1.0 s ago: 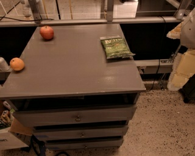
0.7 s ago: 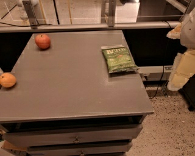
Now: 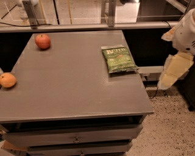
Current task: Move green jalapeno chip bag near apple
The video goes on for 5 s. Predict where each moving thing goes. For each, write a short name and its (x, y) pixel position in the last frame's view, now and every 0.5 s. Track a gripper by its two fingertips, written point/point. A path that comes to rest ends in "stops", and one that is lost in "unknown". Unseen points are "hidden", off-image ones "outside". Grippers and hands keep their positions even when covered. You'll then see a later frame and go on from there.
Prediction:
green jalapeno chip bag: (119, 59) (119, 59) (119, 59) (118, 59) (118, 58) (119, 58) (117, 56) (114, 53) (114, 52) (101, 43) (88, 38)
robot gripper: (162, 87)/(162, 37) (135, 85)/(142, 44) (124, 81)/(132, 49) (120, 75)/(127, 51) (117, 70)/(122, 54) (118, 62)/(118, 56) (116, 55)/(116, 52) (114, 51)/(114, 48) (114, 49)/(114, 47) (102, 39)/(103, 35) (89, 34)/(89, 30)

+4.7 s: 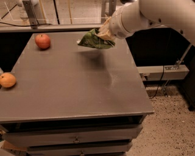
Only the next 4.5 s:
green jalapeno chip bag: (97, 40) (83, 38) (70, 36) (62, 39) (58, 41) (57, 43) (57, 44) stops
red apple: (43, 41) (43, 41) (43, 41) (39, 40) (35, 38) (33, 38) stops
robot gripper: (98, 36)/(99, 32) (84, 33)/(84, 29) (70, 31)/(70, 27) (62, 34)/(62, 30) (58, 38)/(58, 33) (59, 41)/(57, 36) (60, 47)/(59, 36) (65, 55)/(62, 32) (73, 61)/(68, 24) (84, 56)/(85, 18)

